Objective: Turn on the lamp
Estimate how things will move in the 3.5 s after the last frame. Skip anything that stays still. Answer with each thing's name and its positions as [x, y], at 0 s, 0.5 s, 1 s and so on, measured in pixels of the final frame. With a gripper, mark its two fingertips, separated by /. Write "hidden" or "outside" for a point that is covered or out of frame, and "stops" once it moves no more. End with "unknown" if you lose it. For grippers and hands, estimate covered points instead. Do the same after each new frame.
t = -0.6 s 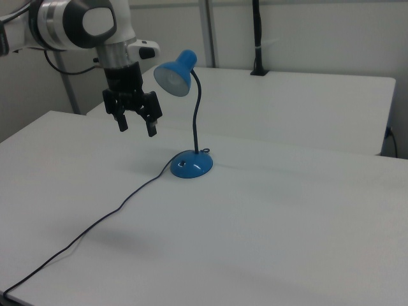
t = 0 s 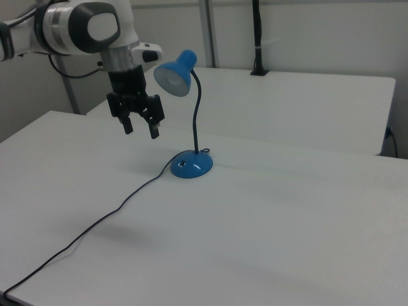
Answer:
robot gripper: [129, 133]/[155, 137] [148, 143]/[164, 146] [167, 153]/[173, 155] [177, 159]/[179, 159] [182, 161]/[184, 161] [166, 156]/[173, 157] [144, 147]/[157, 150] [121, 139]/[141, 143]

